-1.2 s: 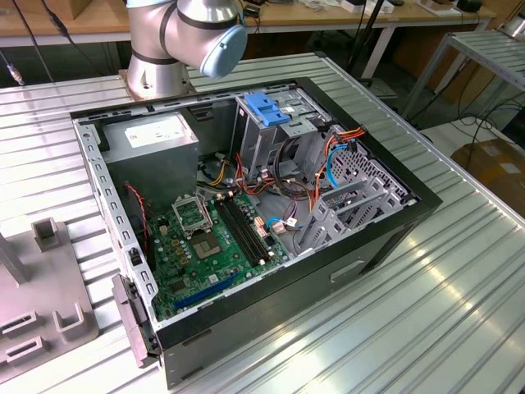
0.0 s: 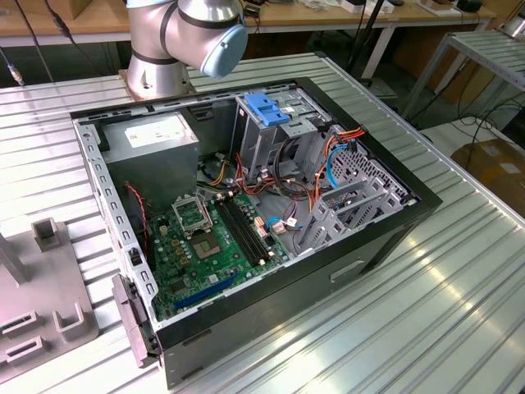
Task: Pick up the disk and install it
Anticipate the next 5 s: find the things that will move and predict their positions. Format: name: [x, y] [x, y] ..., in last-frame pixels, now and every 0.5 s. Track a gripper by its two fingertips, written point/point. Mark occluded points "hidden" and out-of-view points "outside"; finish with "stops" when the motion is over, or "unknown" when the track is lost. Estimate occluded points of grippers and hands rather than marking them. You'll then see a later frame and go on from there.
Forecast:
hard disk in blue caddy: hidden hidden hidden hidden [2, 117] [3, 112] [4, 108] [5, 103] [6, 97] [7, 91] [7, 85]

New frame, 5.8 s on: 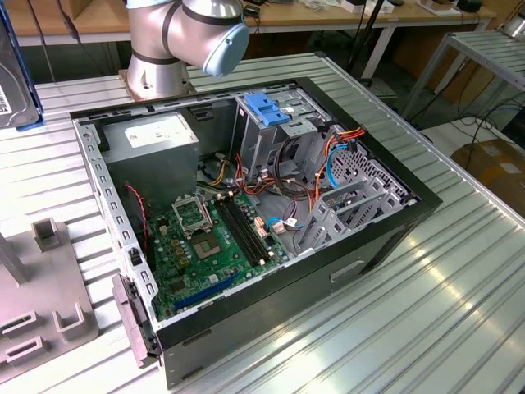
hard disk in blue caddy: [8, 76] [9, 71] [9, 67] [10, 63] [10, 61] [11, 58] [12, 55] [13, 53] [14, 50] [21, 48] [32, 47]

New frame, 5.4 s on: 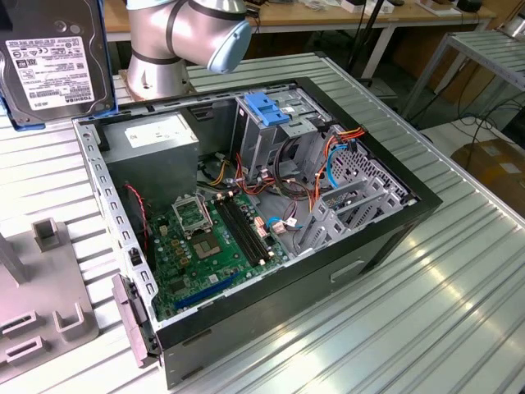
hard disk in blue caddy: [41, 45] [49, 44] [57, 43] [66, 43] [76, 42] [86, 41] [94, 40] [102, 40] [109, 40] [116, 40] [124, 39]
gripper: outside/[4, 34] [8, 19]/[13, 33] [18, 19]/[23, 33] [27, 18]/[32, 32] [39, 18]/[45, 31] [51, 17]/[57, 31] [61, 17]/[68, 30] [70, 18]/[77, 31] [78, 19]/[85, 32] [84, 19]/[92, 32] [92, 19]/[100, 31]

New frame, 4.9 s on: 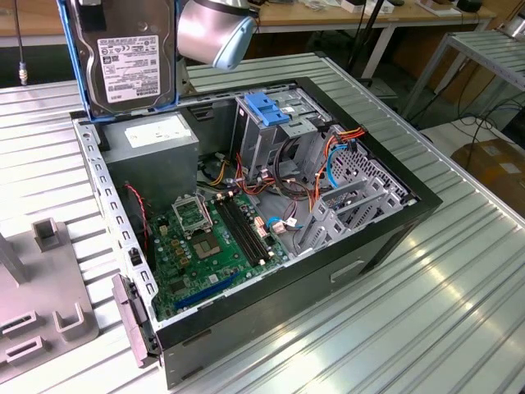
hard disk in blue caddy: [122, 39] [132, 39] [142, 38] [153, 37] [159, 37] [164, 37] [169, 38] [172, 38] [173, 39] stops
gripper: [90, 19]/[98, 32] [101, 19]/[109, 31] [113, 18]/[121, 31] [125, 18]/[133, 30] [138, 18]/[147, 30] [142, 19]/[151, 31] [143, 20]/[152, 31] [143, 20]/[153, 32] [144, 21]/[153, 33] stops

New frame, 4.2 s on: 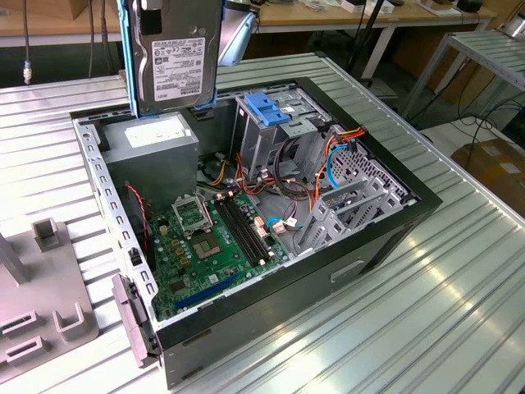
hard disk in blue caddy: [174, 39] [175, 40] [176, 41] [177, 42] [178, 43] [180, 44] [182, 45] [183, 46] [185, 46] stops
gripper: [145, 22]/[154, 34] [145, 23]/[155, 35] [146, 24]/[156, 36] [147, 25]/[157, 37] [148, 25]/[158, 38] [150, 26]/[159, 38] [151, 27]/[160, 39] [153, 27]/[163, 39] [156, 29]/[166, 41] stops

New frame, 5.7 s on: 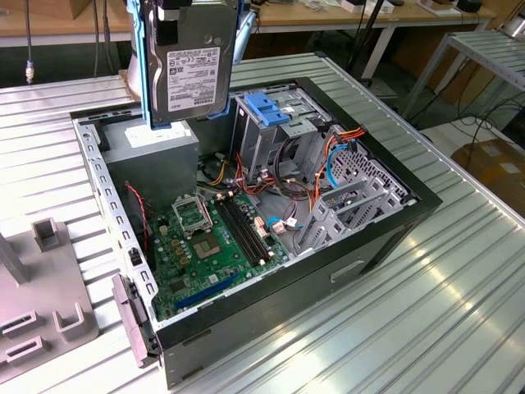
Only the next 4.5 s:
hard disk in blue caddy: [190, 50] [192, 51] [193, 52] [194, 54] [196, 56] [198, 59] [202, 64] [206, 70] [210, 76] [212, 78]
gripper: [160, 32]/[170, 44] [161, 33]/[171, 45] [162, 34]/[172, 46] [163, 35]/[173, 48] [165, 37]/[175, 50] [168, 40]/[178, 53] [171, 44]/[182, 57] [176, 50]/[187, 64] [180, 55]/[191, 69] [183, 59]/[195, 73]

